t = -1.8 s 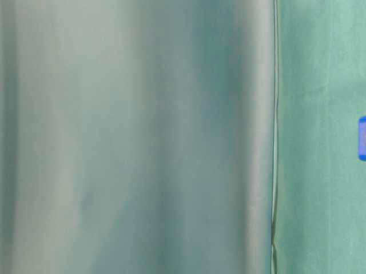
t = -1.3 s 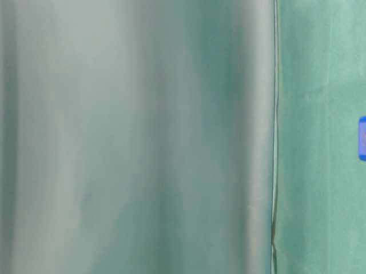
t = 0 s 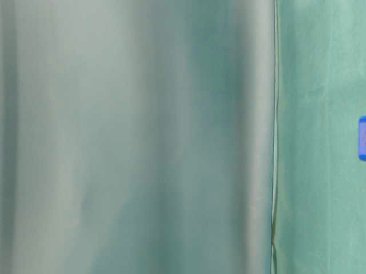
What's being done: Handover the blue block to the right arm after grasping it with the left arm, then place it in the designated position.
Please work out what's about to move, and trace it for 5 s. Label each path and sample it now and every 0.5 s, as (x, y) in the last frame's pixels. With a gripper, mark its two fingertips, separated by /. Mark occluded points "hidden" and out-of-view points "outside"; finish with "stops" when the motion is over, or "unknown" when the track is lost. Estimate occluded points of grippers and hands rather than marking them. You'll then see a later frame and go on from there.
left gripper: outside outside (37, 231)/(59, 215) (58, 183)/(79, 176) (85, 124)/(103, 129) (129, 116)/(139, 122) (177, 120)/(178, 124) (203, 123)/(200, 125) (223, 126)/(219, 125) (251, 129)/(246, 127) (314, 135)/(312, 135)

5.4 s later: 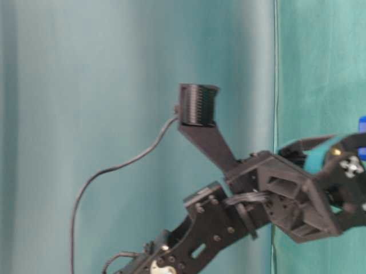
blue block: (363, 139) (363, 138) (361, 139) (315, 136) (207, 129) (125, 133) (104, 139) (99, 141) (81, 145) (64, 148) (36, 175)
left gripper: (365, 140)/(365, 143) (365, 142)/(365, 144) (365, 142)/(365, 144) (330, 134)/(326, 138) (231, 124)/(225, 132) (144, 126)/(143, 135) (123, 132)/(124, 140) (116, 133)/(119, 142) (97, 136)/(105, 143) (77, 139)/(91, 145) (40, 166)/(60, 168)

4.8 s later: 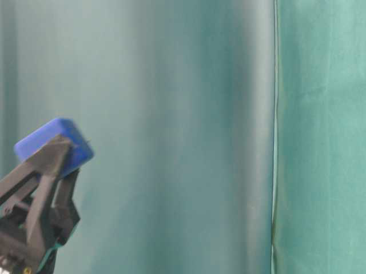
blue block: (54, 150) (20, 196) (21, 196) (21, 196) (23, 197) (24, 197) (24, 197) (25, 197) (26, 197) (29, 197) (30, 197)
left gripper: (66, 140)/(82, 146) (17, 188)/(40, 186) (18, 187)/(41, 185) (19, 187)/(42, 185) (21, 188)/(43, 186) (22, 188)/(44, 186) (22, 188)/(45, 186) (23, 188)/(46, 186) (24, 188)/(47, 186) (28, 189)/(50, 187) (30, 189)/(51, 187)
right gripper: outside outside outside outside outside outside outside outside outside (53, 16)/(0, 20) (51, 99)/(0, 107)

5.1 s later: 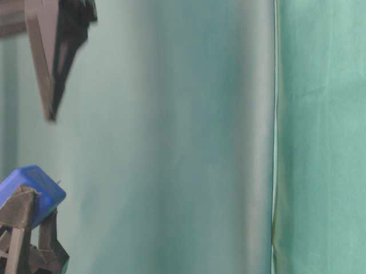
blue block: (30, 197) (28, 197) (29, 196) (33, 196) (34, 196) (38, 197) (50, 164) (39, 136) (36, 129) (42, 128) (45, 127)
left gripper: (30, 190)/(51, 187) (33, 188)/(52, 187) (35, 188)/(54, 187) (41, 186)/(59, 186) (42, 187)/(60, 186) (33, 192)/(58, 190) (30, 229)/(57, 212) (39, 231)/(64, 214) stops
right gripper: (51, 120)/(0, 128) (62, 209)/(0, 224) (73, 222)/(0, 240) (77, 220)/(10, 236) (78, 220)/(12, 236) (84, 218)/(20, 235) (95, 181)/(33, 202) (77, 156)/(27, 173) (44, 158)/(36, 165) (41, 159)/(46, 162) (45, 159)/(51, 161)

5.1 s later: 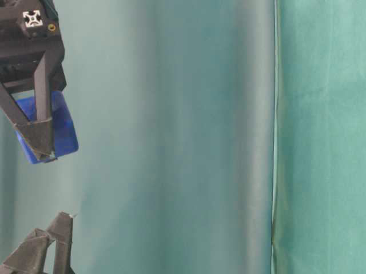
blue block: (45, 127) (48, 127) (54, 125) (96, 105) (128, 88) (155, 90) (233, 113) (313, 139) (347, 155) (361, 165) (360, 166)
right gripper: (46, 159)/(51, 161) (48, 158)/(54, 160) (56, 157)/(61, 157) (105, 134)/(105, 132) (143, 114)/(138, 111) (173, 115)/(164, 111) (259, 137)/(235, 131) (342, 165)/(311, 160) (365, 182)/(348, 178) (365, 194)/(365, 190) (365, 195)/(365, 191)

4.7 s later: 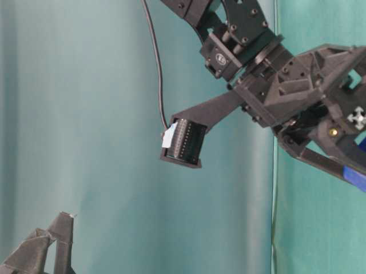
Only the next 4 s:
blue block: (361, 165) (360, 167) hidden (365, 127) stops
right gripper: (365, 194)/(365, 190) (365, 196)/(365, 191) (364, 199)/(363, 189) (290, 180)/(265, 175) (177, 148)/(171, 149) (129, 128)/(129, 124) (110, 81)/(113, 90) (101, 70)/(106, 81) (94, 60)/(100, 74)

